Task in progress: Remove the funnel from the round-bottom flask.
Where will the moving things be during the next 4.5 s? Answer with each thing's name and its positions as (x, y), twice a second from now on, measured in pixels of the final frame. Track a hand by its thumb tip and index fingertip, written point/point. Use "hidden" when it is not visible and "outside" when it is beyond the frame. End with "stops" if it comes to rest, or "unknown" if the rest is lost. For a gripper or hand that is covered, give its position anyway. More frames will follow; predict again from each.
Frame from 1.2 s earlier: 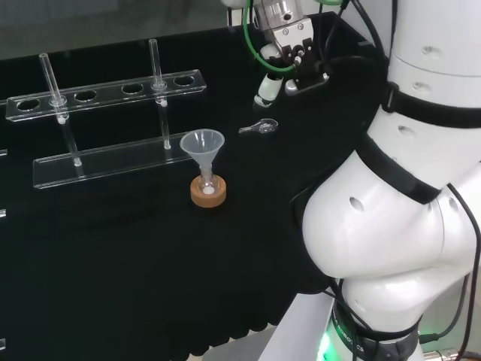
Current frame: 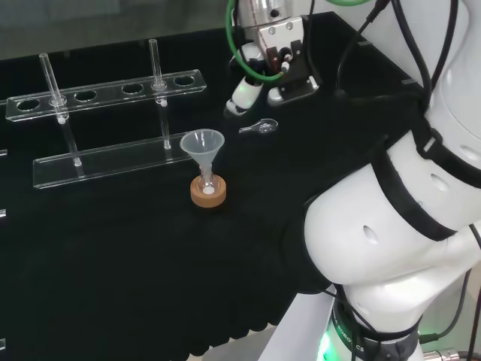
translucent plastic funnel: (203, 149) (203, 149) (203, 149) (203, 149) (203, 149) (203, 149) (203, 149) (203, 147) (202, 144) (205, 137)
robot hand: (229, 114)/(274, 99) (204, 140)/(251, 116) (190, 154)/(236, 127) (187, 161)/(229, 131) (189, 168)/(229, 135) (193, 171)/(229, 138) (196, 173)/(229, 140) (198, 171)/(230, 141) (199, 164)/(231, 140) (201, 156)/(232, 130)

